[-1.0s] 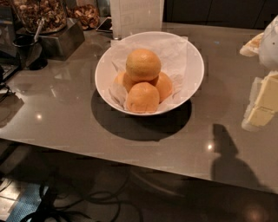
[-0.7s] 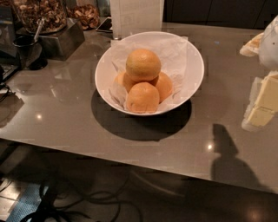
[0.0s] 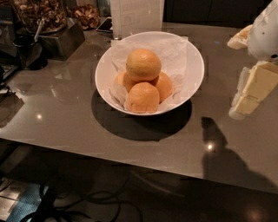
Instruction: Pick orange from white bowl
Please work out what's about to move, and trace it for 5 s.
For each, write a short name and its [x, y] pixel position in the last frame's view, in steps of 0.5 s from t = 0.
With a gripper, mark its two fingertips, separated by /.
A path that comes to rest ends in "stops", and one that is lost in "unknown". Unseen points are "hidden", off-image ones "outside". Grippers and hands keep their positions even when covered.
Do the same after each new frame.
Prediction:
robot gripper: [235, 116]/[228, 45] [208, 101]/[199, 41] [202, 96]/[192, 39] [187, 93]/[178, 42] [173, 90]/[164, 44] [161, 86]/[151, 45] [150, 82]/[141, 45] [142, 83]/[134, 47] [135, 82]/[133, 51] [133, 80]/[133, 52] [132, 79]/[133, 53]

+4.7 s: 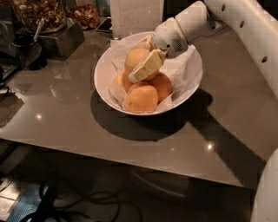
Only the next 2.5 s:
orange: [142, 65] [141, 65] [141, 65] [144, 64] [159, 70] [179, 78]
robot gripper: [132, 79]/[133, 52] [132, 79]/[133, 53] [132, 79]/[133, 53] [135, 75]/[136, 51] [149, 80]/[150, 55] [168, 89]/[169, 61]

